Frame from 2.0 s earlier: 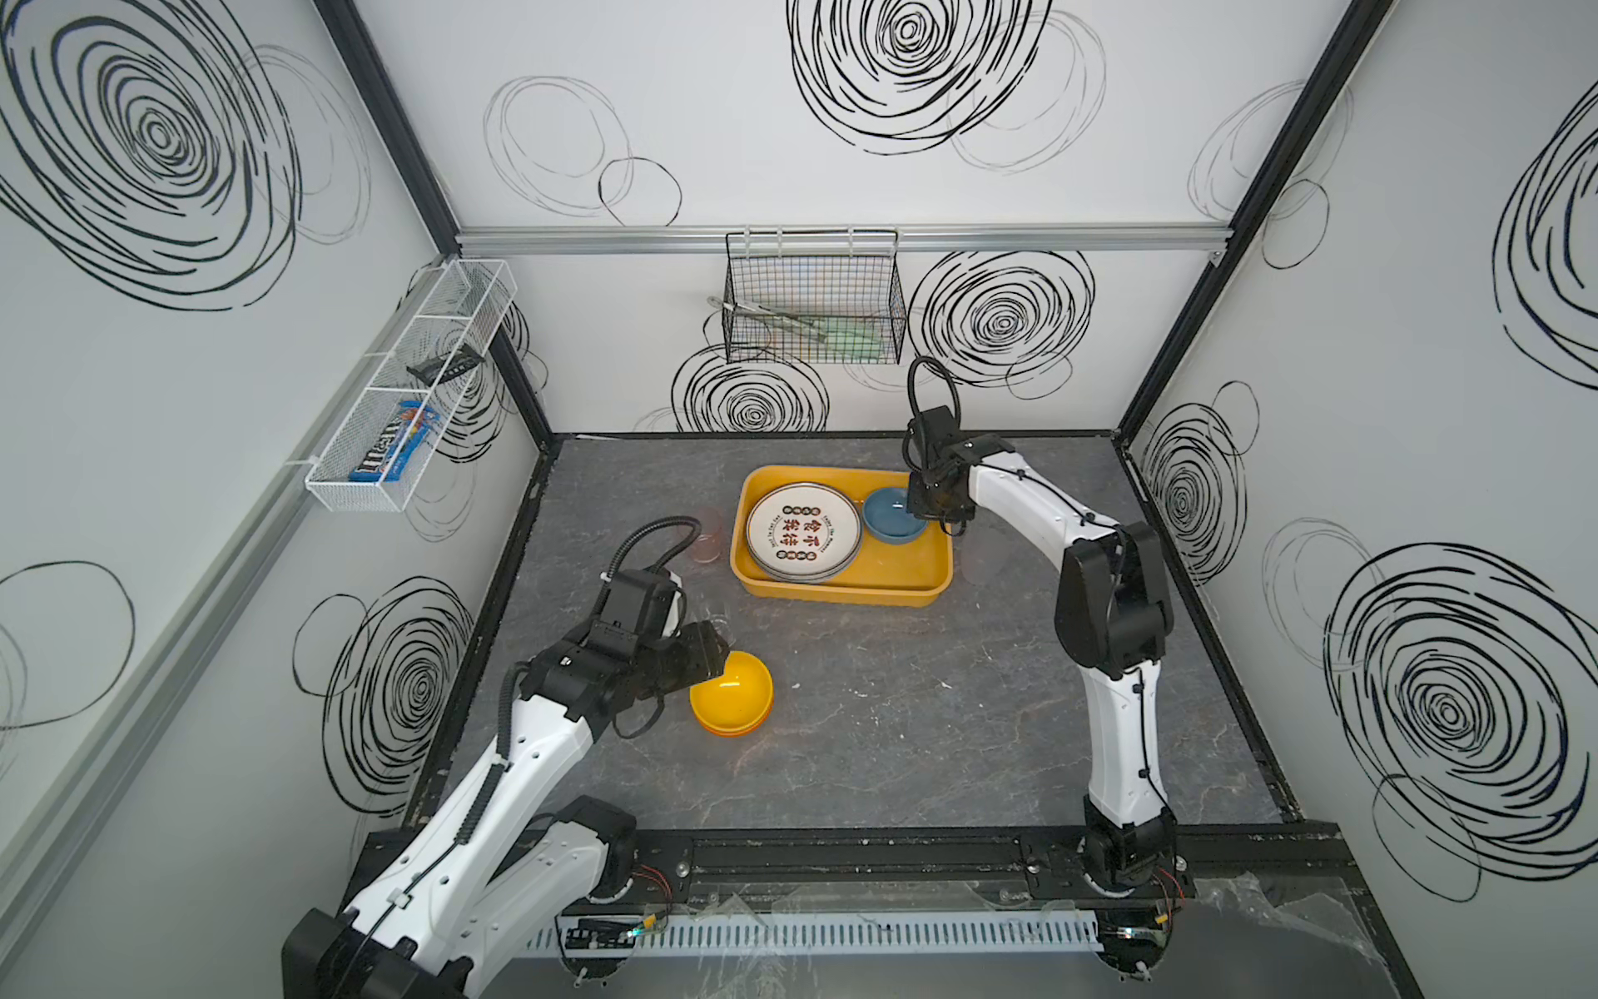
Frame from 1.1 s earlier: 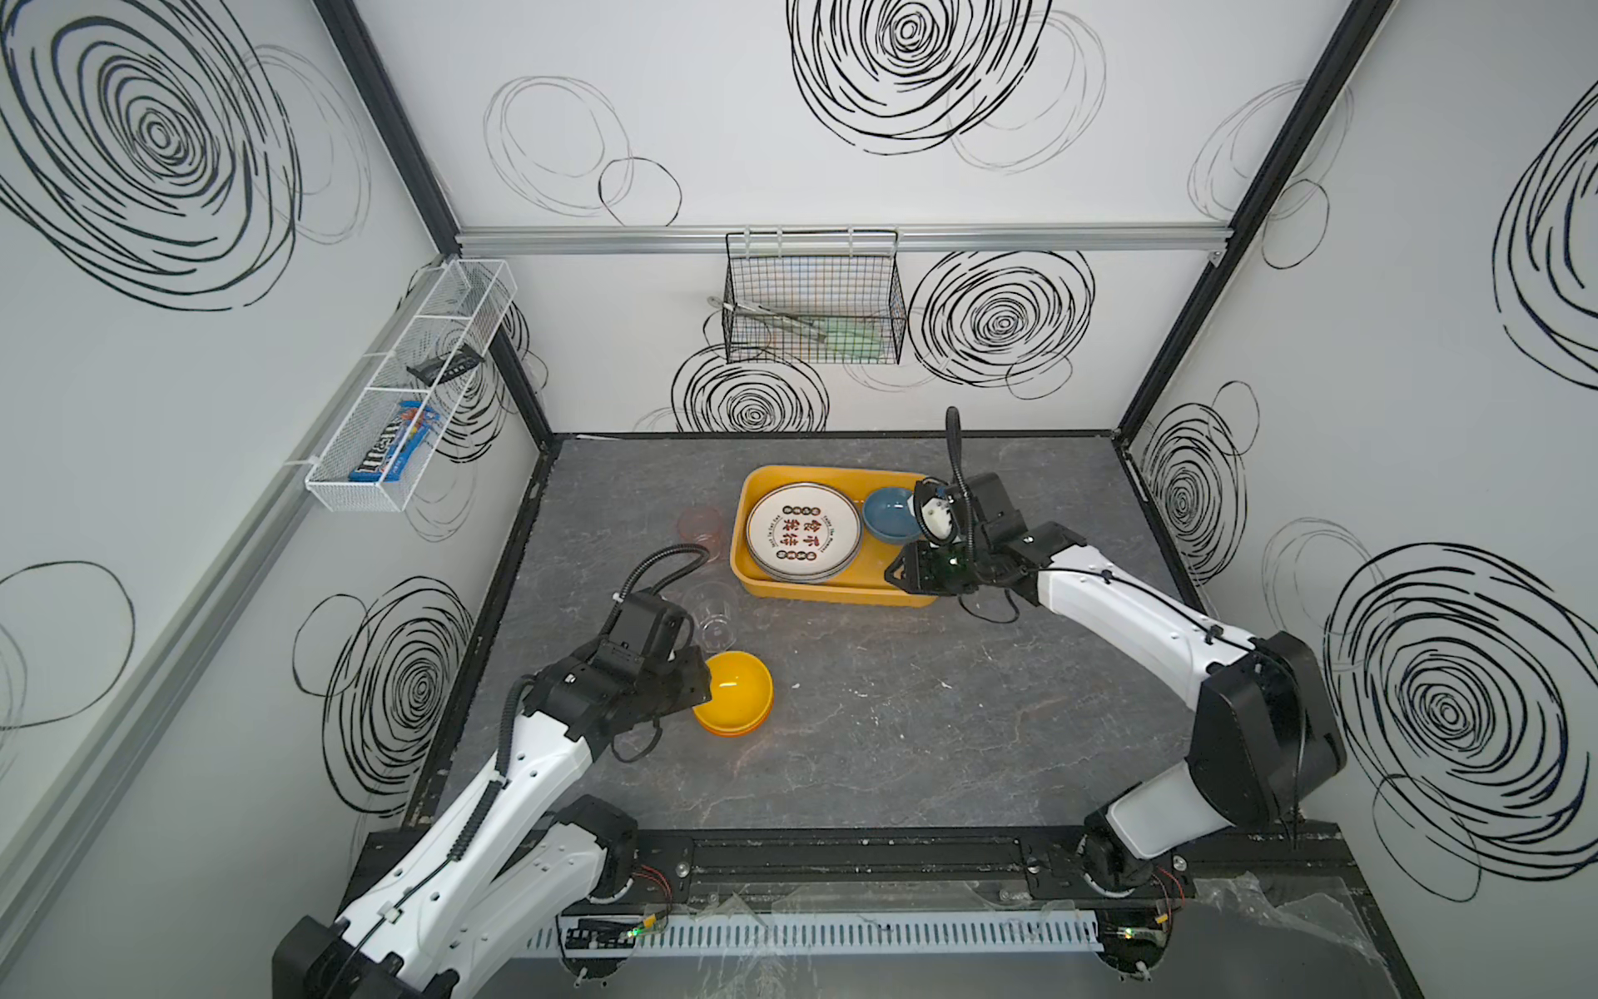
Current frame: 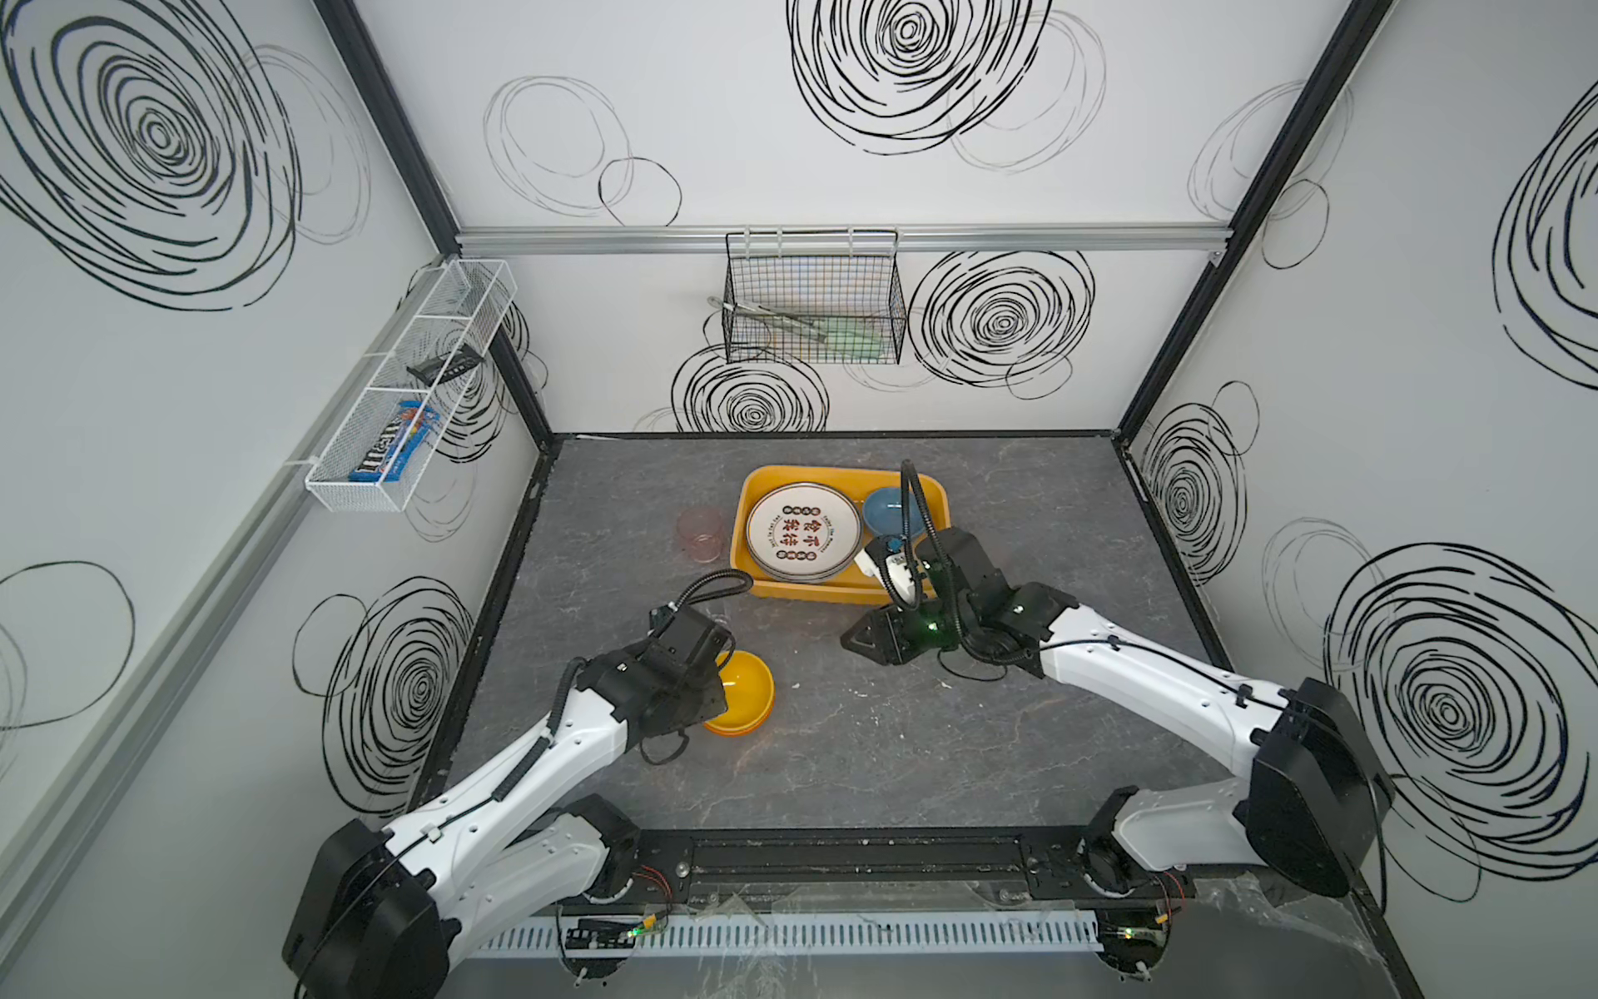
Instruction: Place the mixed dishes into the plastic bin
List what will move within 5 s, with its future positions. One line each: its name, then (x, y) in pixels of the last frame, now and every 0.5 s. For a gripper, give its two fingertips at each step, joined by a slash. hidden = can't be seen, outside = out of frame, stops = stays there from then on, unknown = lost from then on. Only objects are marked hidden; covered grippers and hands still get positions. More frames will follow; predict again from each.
yellow bowl: (734, 692) (738, 686) (742, 674) (754, 659) (764, 652) (775, 645) (787, 638) (823, 596) (870, 539) (888, 513) (893, 504)
left gripper: (727, 687)/(717, 707) (727, 687)/(720, 700) (729, 679)/(722, 692) (734, 669)/(727, 682) (741, 665)/(734, 677) (748, 654)/(743, 670) (755, 636)/(750, 661) (746, 635)/(741, 661) (737, 642)/(731, 666) stops
right gripper: (842, 639)/(861, 654) (842, 639)/(861, 654) (844, 637)/(861, 654) (831, 639)/(849, 654) (804, 629)/(821, 643) (793, 626)/(809, 638) (808, 623)/(819, 635) (847, 584)/(855, 597) (895, 533)/(901, 545) (909, 508)/(917, 520) (911, 499)/(919, 509)

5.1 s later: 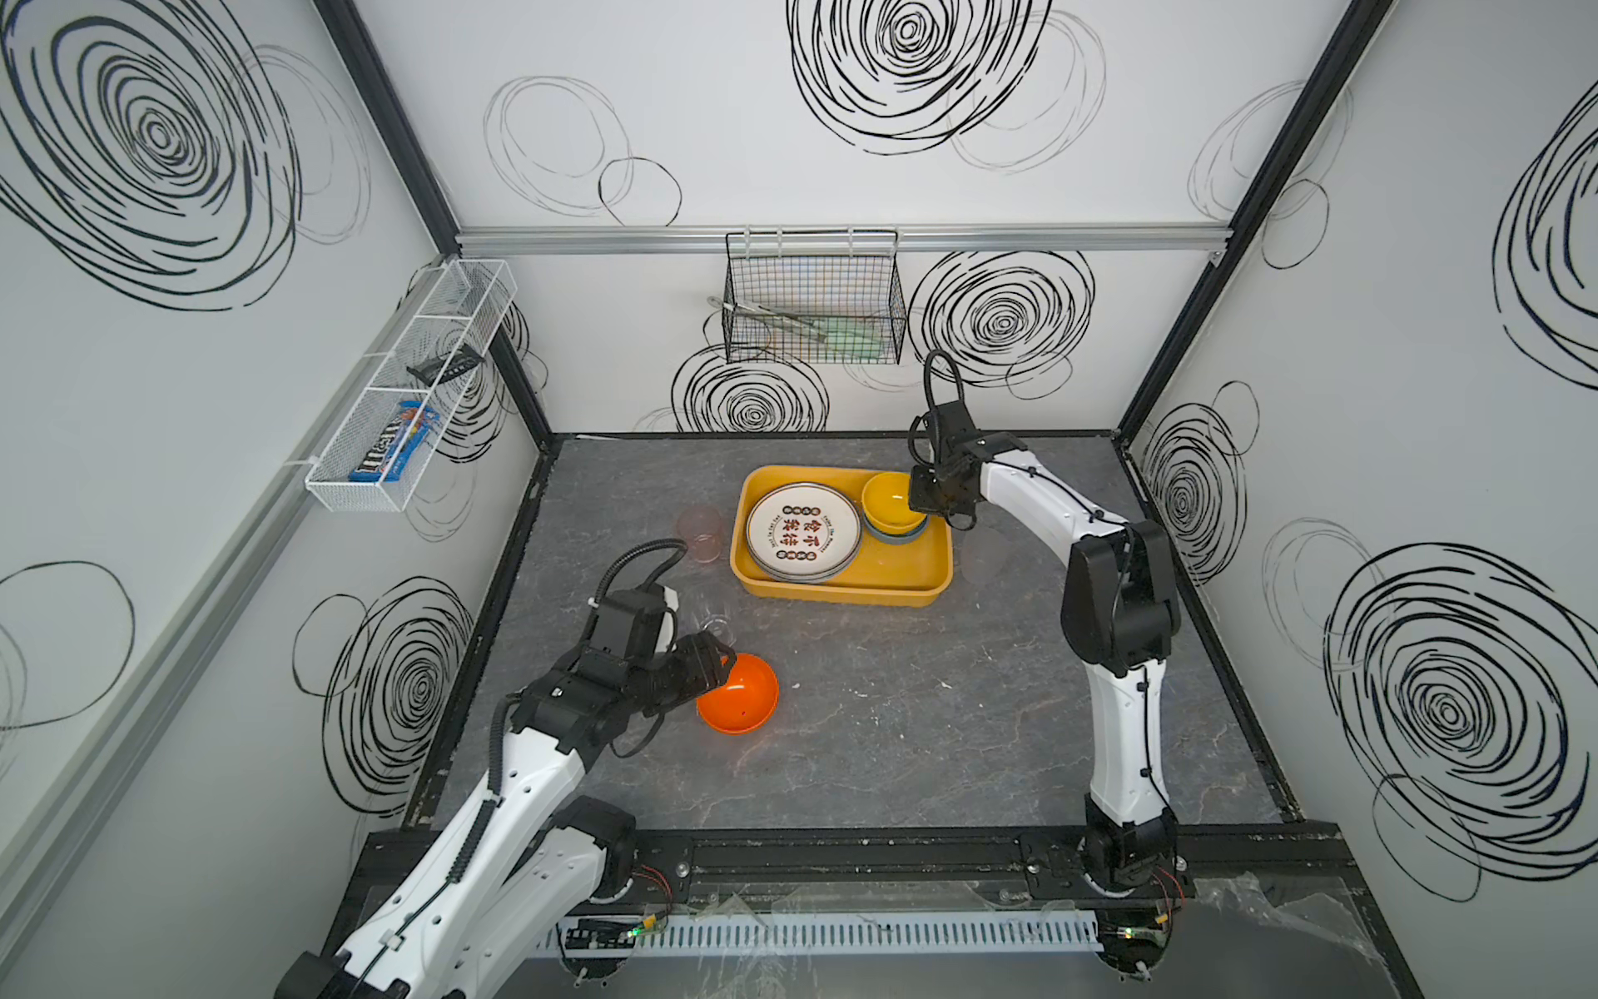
left gripper: (734, 654)/(724, 677) (734, 658)/(724, 680) (733, 659)/(723, 682) (730, 659)/(720, 683) (724, 662)/(715, 687) (713, 676)/(707, 699) (707, 687)/(702, 709) (710, 695)/(703, 714) (712, 702)/(704, 719) (718, 704)/(710, 717) (727, 697)/(719, 712)
right gripper: (911, 497)/(919, 507) (908, 498)/(915, 508) (907, 499)/(915, 510) (910, 497)/(917, 510) (906, 501)/(914, 516) (878, 544)/(892, 559) (856, 582)/(873, 597) (841, 613)/(858, 628) (826, 644)/(844, 659) (835, 634)/(853, 650) (849, 614)/(869, 632)

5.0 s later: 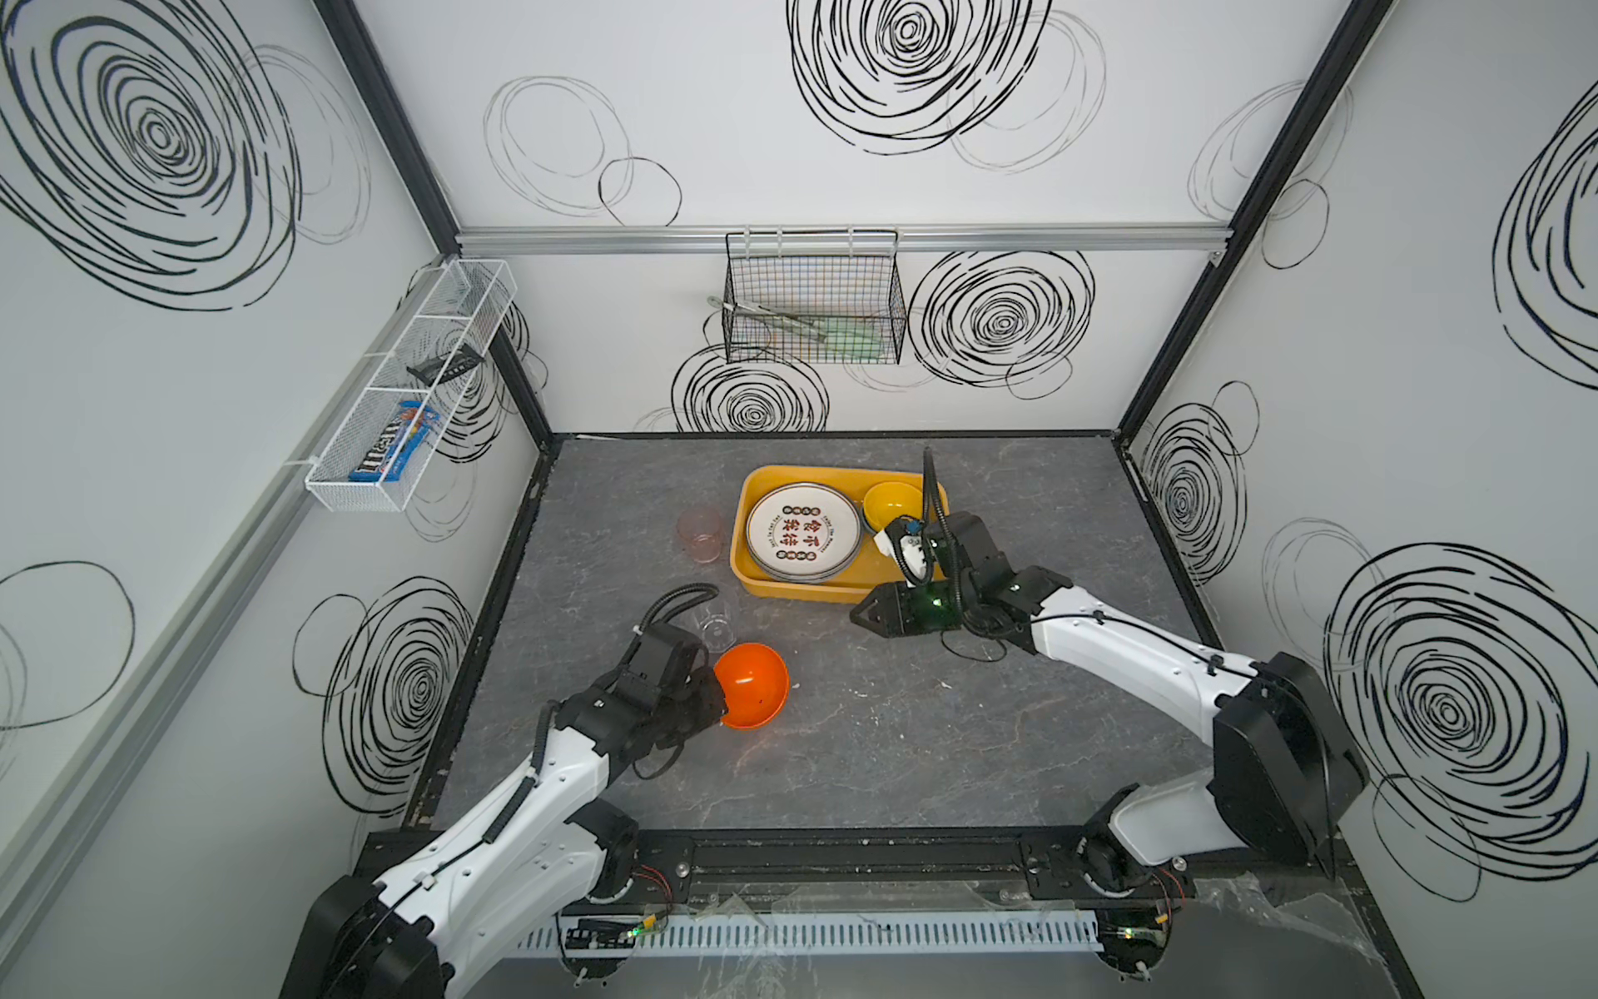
orange bowl: (749, 684) (773, 656) (794, 636) (805, 631) (811, 628) (819, 618) (844, 585) (874, 537) (892, 504) stops
left gripper: (727, 697)/(719, 712) (748, 669)/(742, 682) (769, 649)/(764, 661) (780, 643)/(775, 656) (783, 634)/(779, 653) (786, 619)/(780, 646) (769, 626)/(761, 652) (747, 641)/(739, 664) (735, 649)/(727, 671) stops
right gripper: (849, 614)/(869, 632) (846, 611)/(866, 629) (837, 608)/(856, 626) (828, 609)/(844, 625) (838, 612)/(849, 627) (848, 603)/(857, 618) (872, 573)/(878, 588) (899, 529)/(904, 543) (914, 498)/(919, 511) stops

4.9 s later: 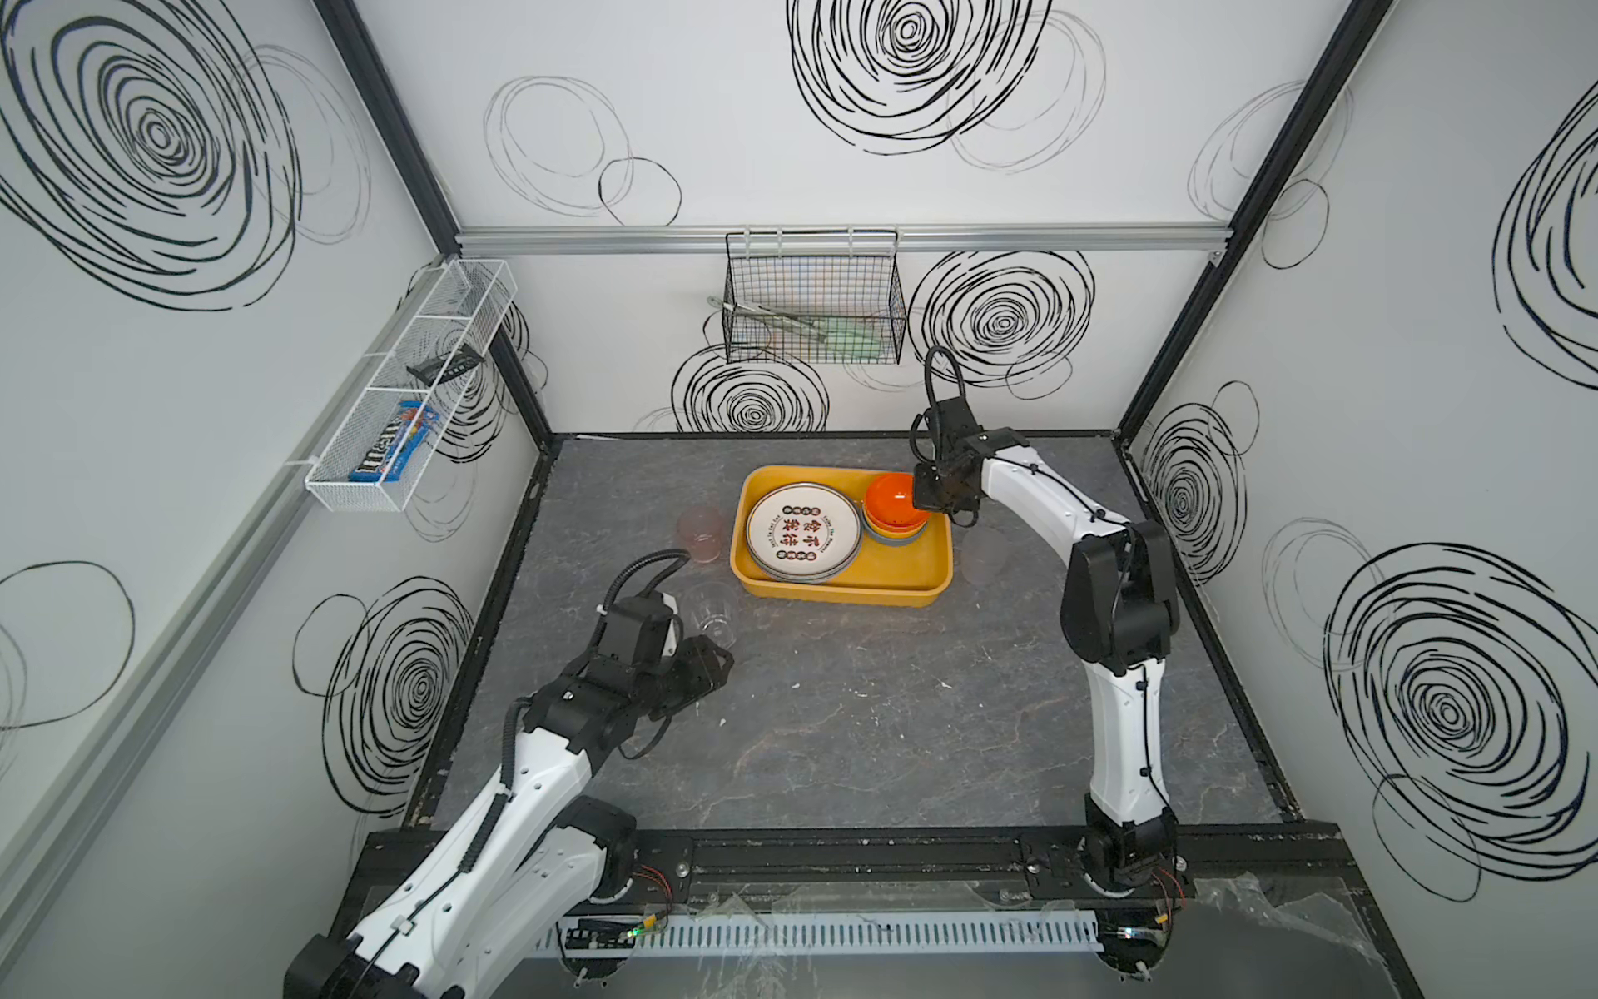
clear glass cup: (714, 617) (714, 617) (714, 617) (714, 617) (714, 617) (715, 616) (719, 609) (725, 608) (749, 617) (789, 624) (802, 624)
left gripper: (732, 654)/(724, 677) (732, 654)/(724, 677) (722, 648)/(714, 671) (705, 626)/(703, 649) (699, 609)/(699, 631) (701, 607)/(701, 627) (698, 607)/(698, 624) (698, 611)/(698, 628) (719, 622)/(719, 639) (759, 629)/(759, 644) (772, 629)/(772, 645)
right gripper: (914, 497)/(921, 507) (911, 497)/(919, 509) (933, 501)/(939, 517) (916, 550)/(930, 567) (861, 601)/(878, 619) (839, 614)/(859, 634) (842, 613)/(861, 631) (839, 601)/(859, 621) (831, 582)/(851, 604) (807, 599)/(826, 619) (797, 602)/(814, 619)

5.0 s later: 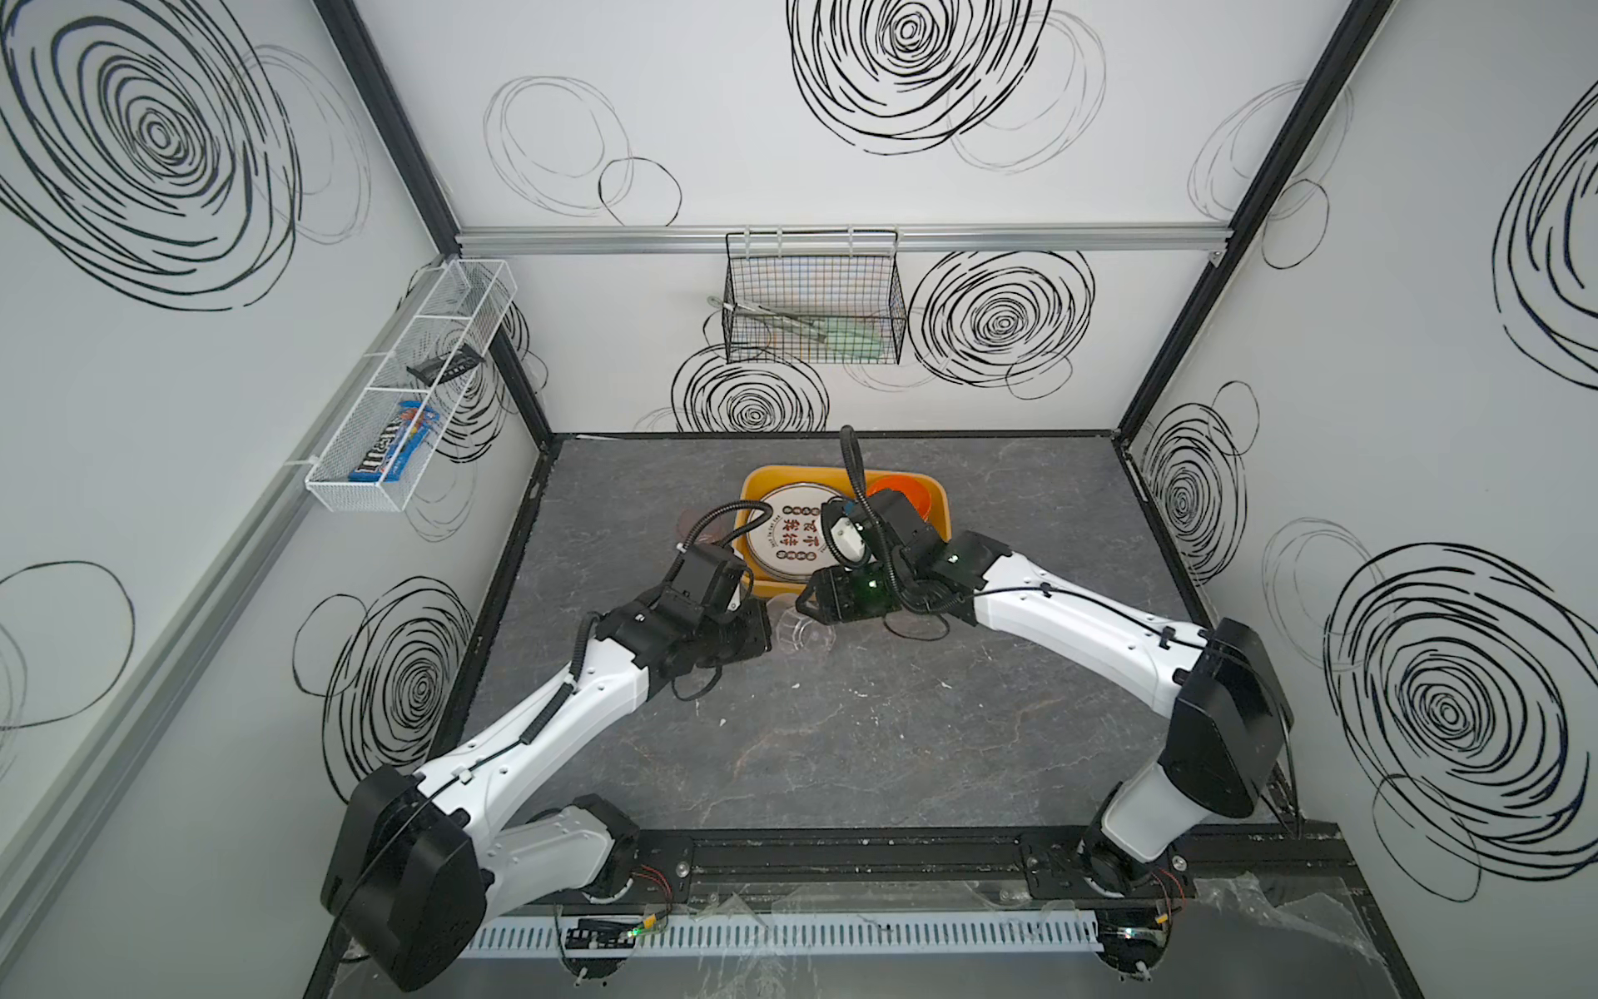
clear glass cup: (802, 624) (804, 623) (813, 616) (839, 589) (888, 542) (909, 539) (909, 562) stops
right gripper: (796, 602)/(814, 619) (807, 602)/(821, 618) (829, 595)/(836, 611) (857, 571)/(862, 589) (910, 532)/(915, 549) (926, 528)/(931, 545) (921, 545)/(926, 560) (916, 548)/(923, 563) (914, 548)/(921, 564) (917, 541)/(926, 560) (938, 536)/(947, 556)

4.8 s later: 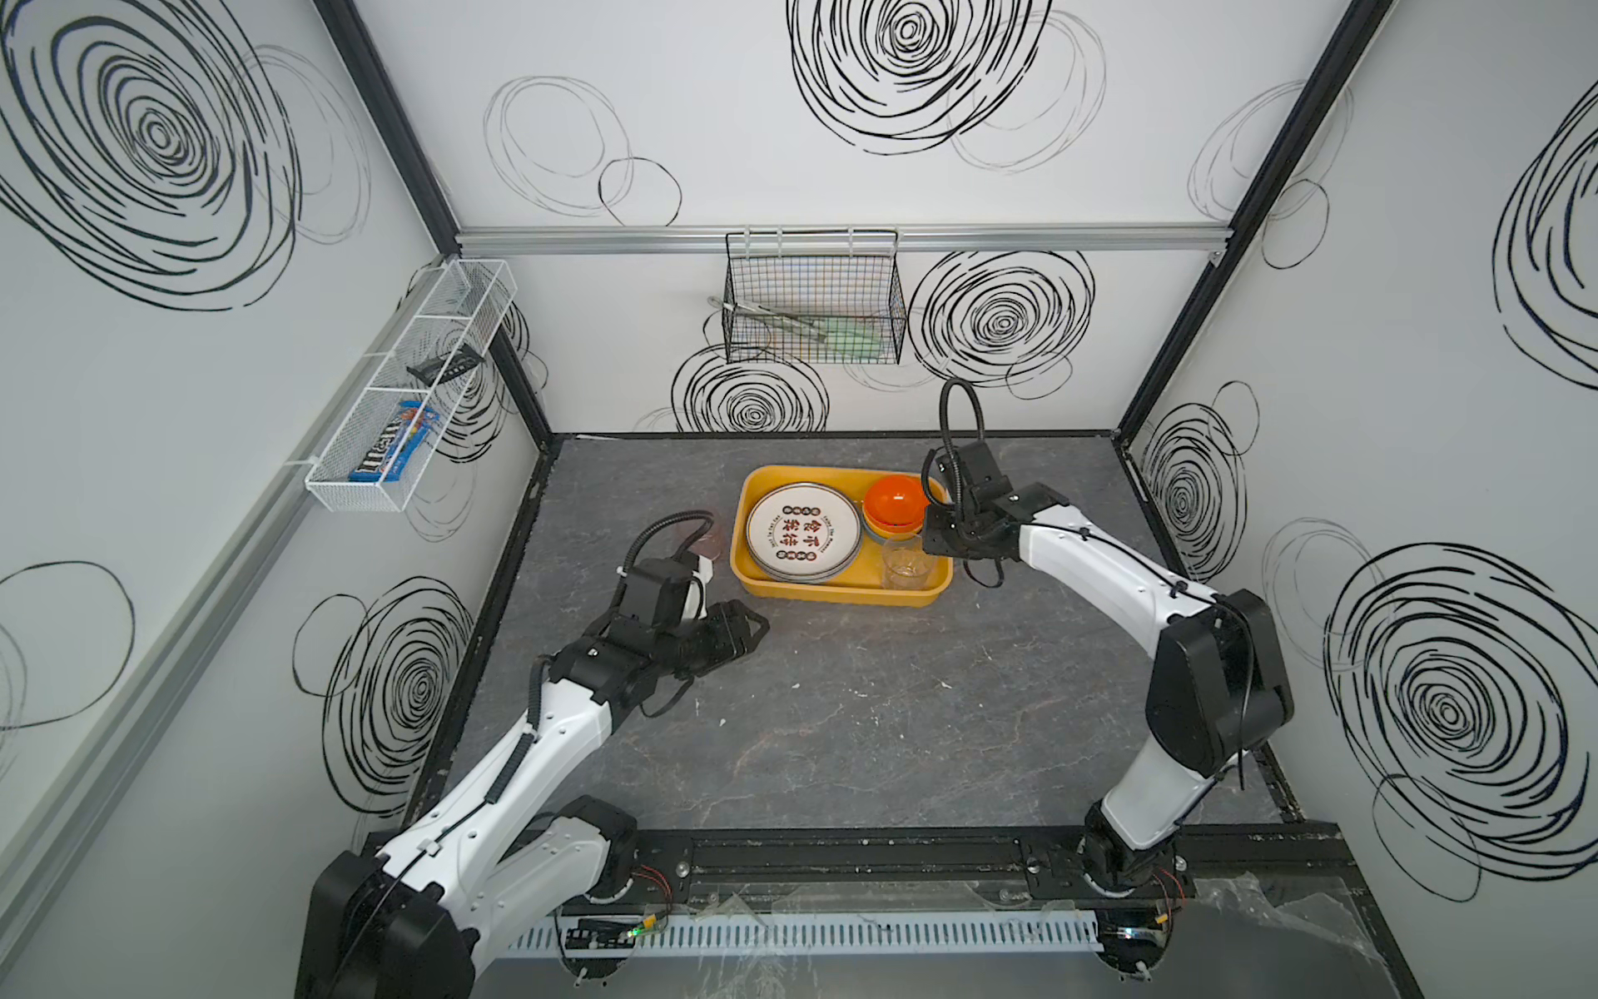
frosted translucent cup: (991, 542) (991, 542) (991, 542) (991, 542) (991, 542) (991, 540) (989, 529) (966, 523) (937, 523) (915, 543) (909, 557)
left gripper: (769, 619)/(759, 644) (799, 622)/(788, 647) (829, 625)/(817, 650) (846, 627)/(834, 652) (844, 627)/(832, 652) (838, 631)/(825, 654) (828, 630)/(816, 654) (819, 627)/(806, 653) (810, 626)/(798, 652) stops
right gripper: (924, 534)/(931, 554) (955, 538)/(964, 557) (985, 542)/(997, 560) (1001, 546)/(1013, 563) (1001, 547)/(1011, 562) (1005, 545)/(1013, 560) (1006, 538)/(1012, 553) (986, 527)/(991, 542) (961, 518)/(966, 533) (938, 529)/(943, 544) (926, 540)/(931, 555)

